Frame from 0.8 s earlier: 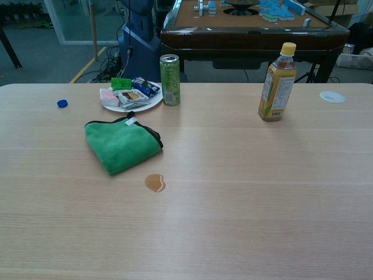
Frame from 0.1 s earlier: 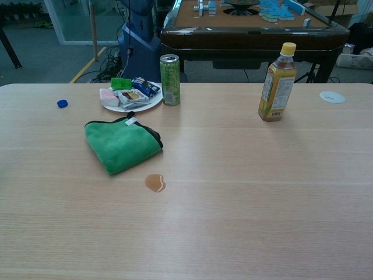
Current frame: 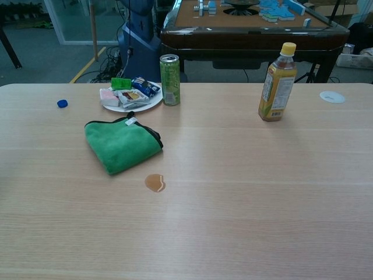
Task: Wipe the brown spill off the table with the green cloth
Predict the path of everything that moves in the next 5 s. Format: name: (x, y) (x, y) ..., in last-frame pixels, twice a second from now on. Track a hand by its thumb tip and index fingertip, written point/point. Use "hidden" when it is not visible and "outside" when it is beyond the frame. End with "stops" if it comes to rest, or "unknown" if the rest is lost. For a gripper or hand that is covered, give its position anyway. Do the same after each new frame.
green cloth: (122, 143) (122, 143) (122, 143) (122, 143) (123, 145) (120, 150) (118, 160) (136, 183) (157, 196) (132, 166) (144, 178)
five-fingered robot hand: outside (59, 139)/(88, 88) (81, 144)/(108, 98) (106, 152)/(131, 111) (117, 159)/(139, 124) (120, 164)/(134, 134) (124, 170)/(129, 146) (139, 196)/(148, 171) (160, 211)/(171, 183) (140, 177)/(144, 152) (145, 190)/(156, 166)

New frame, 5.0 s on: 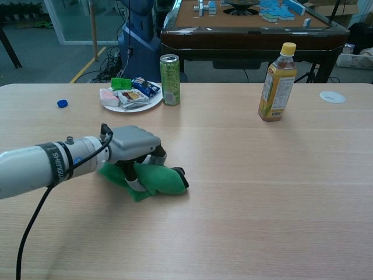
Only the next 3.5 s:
green cloth: (144, 178) (143, 179) (135, 160) (125, 136) (129, 144) stops
five-fingered robot hand: (145, 190)/(156, 166) (148, 191)/(156, 165) (142, 170)/(145, 144) (125, 136)/(133, 102) (111, 125)/(128, 78) (44, 115)/(55, 59) outside outside

